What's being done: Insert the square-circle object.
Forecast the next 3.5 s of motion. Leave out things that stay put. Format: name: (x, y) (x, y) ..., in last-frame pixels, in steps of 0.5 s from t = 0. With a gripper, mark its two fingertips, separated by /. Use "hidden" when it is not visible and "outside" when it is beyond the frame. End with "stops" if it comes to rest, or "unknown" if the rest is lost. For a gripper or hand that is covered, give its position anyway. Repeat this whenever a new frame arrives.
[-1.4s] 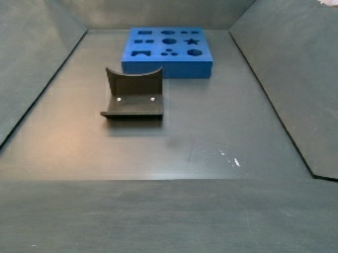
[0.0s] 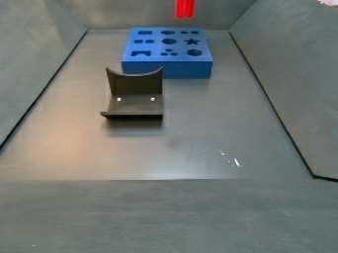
red two-pronged peg: (185, 3) (188, 5) (192, 7) (194, 10) (193, 14) (191, 15) (190, 19) (191, 25)
robot gripper: outside outside (194, 2)/(193, 0) (195, 7)/(194, 5) (194, 11)/(194, 8) (192, 13)/(192, 10) (191, 18)/(191, 15) (192, 25)/(191, 22)

